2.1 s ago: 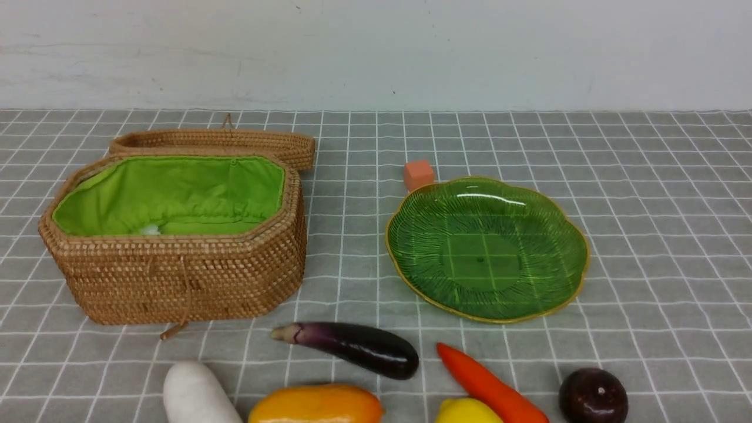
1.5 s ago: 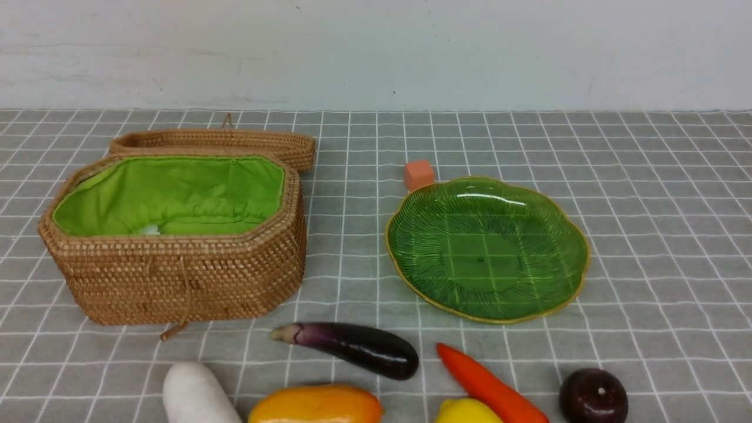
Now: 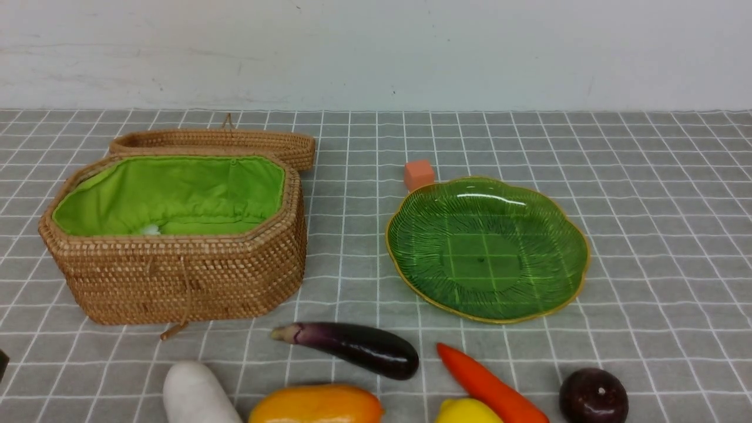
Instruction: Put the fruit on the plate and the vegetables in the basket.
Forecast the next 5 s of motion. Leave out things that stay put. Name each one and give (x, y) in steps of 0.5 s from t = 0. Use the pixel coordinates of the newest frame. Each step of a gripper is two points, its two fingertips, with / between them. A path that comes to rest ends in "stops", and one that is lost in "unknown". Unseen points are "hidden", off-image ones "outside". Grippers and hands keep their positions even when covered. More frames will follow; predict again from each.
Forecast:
white radish: (202, 405) (202, 405) (202, 405) (202, 405) (202, 405) (196, 368) (165, 181) (190, 219) (200, 234) hidden hidden
robot's left gripper: outside outside outside (90, 418)/(124, 389) (174, 419)/(235, 388) (179, 419)/(228, 396) (127, 174)/(168, 133) (141, 204)/(176, 156) (160, 171)/(215, 166) (300, 337)/(299, 399) (324, 376)/outside

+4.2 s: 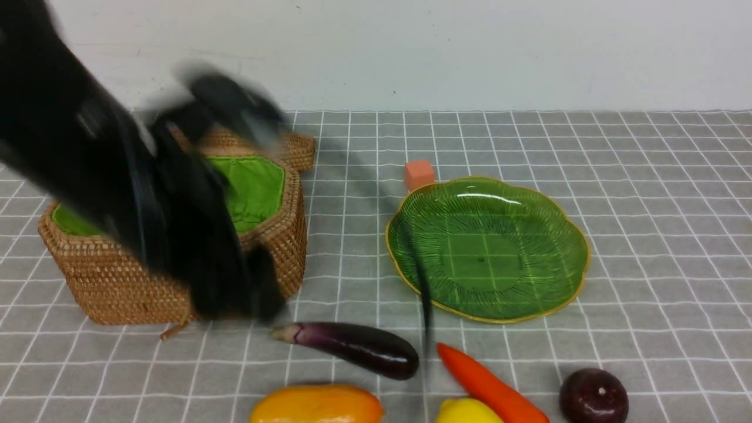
orange mango: (316, 409) (316, 409) (315, 408) (378, 312) (441, 217) (459, 221) (474, 248) (490, 256) (467, 250) (466, 250) (483, 255)
purple eggplant: (350, 347) (350, 347) (350, 347) (350, 347) (350, 347) (350, 347) (350, 347) (350, 347) (346, 344) (325, 278) (256, 240)
robot's left gripper: (237, 274)/(272, 313) (313, 344)/(313, 405) (318, 387)/outside (315, 309)/(322, 361) (431, 178)/(468, 205) (439, 237)/(476, 256) (410, 216)/(456, 246) (352, 290)/(339, 339) (370, 342)/(361, 381) (342, 258)/(335, 297) (190, 127)/(197, 164)

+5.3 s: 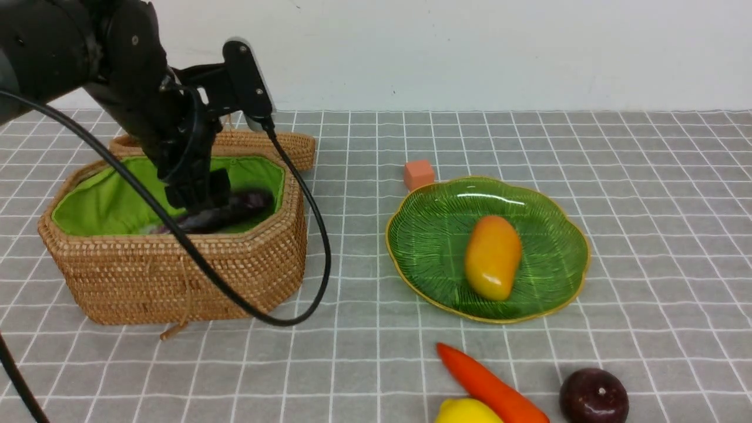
purple eggplant: (214, 216) (202, 226) stops
robot's left gripper: (201, 148)/(219, 202) (71, 100)/(116, 139) outside outside outside outside outside outside stops
robot's right gripper: outside outside outside outside outside outside outside outside outside outside (691, 354)/(718, 355)

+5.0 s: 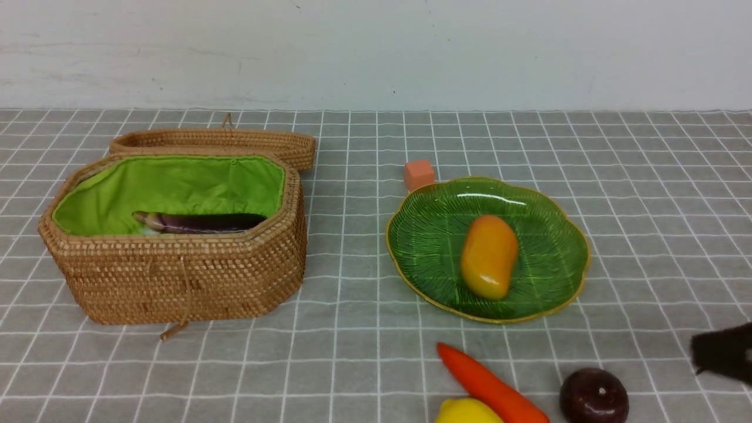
orange mango: (489, 256) (489, 256) (489, 256) (489, 256) (479, 254) (467, 252) (464, 251) (465, 251) (465, 251) (461, 251) (451, 241)
dark purple plum: (593, 398) (589, 366) (580, 304) (572, 243) (545, 262) (538, 271) hidden hidden (538, 271) stops
yellow lemon: (469, 419) (469, 419) (469, 419) (469, 419) (469, 419) (469, 419) (476, 421) hidden (493, 308) (497, 285) (491, 269)
orange carrot with green leaves: (505, 397) (505, 397) (505, 397) (505, 397) (505, 397) (505, 397) (512, 396) (524, 394) stops
robot's right gripper: (702, 346)/(728, 348) (598, 373)/(669, 379) (570, 393)/(624, 397) (554, 231)/(603, 237) (529, 253)/(586, 258) (497, 333)/(550, 314) outside/(480, 412) outside/(487, 418) outside/(494, 390) (478, 221)/(527, 213) (471, 252)/(527, 246)

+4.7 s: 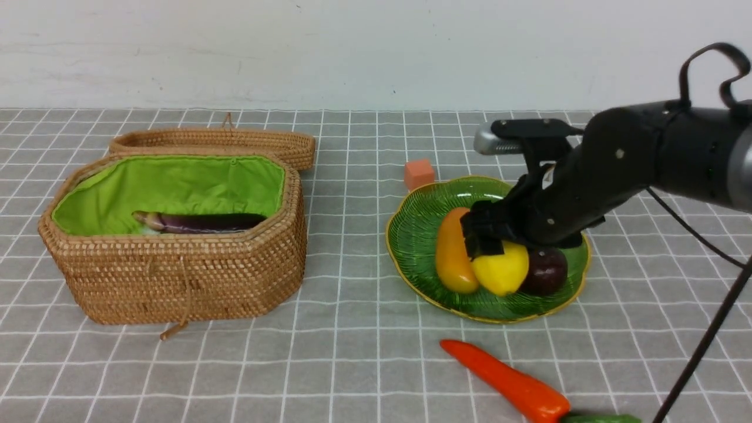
orange mango: (458, 250) (446, 234) (448, 238) (453, 246) stops
yellow lemon: (499, 266) (484, 272) (483, 278) (482, 283) stops
orange carrot with green leaves: (529, 394) (529, 394) (529, 394) (479, 361) (254, 141) (193, 189) (190, 213) stops
robot's right gripper: (474, 248)/(522, 243) (487, 245)/(542, 237) (514, 389)/(552, 359) (505, 408)/(529, 385) (245, 147)/(275, 130) (167, 171)/(213, 130) (372, 90)/(374, 89) (554, 197)/(554, 197) (620, 294)/(620, 294) outside outside

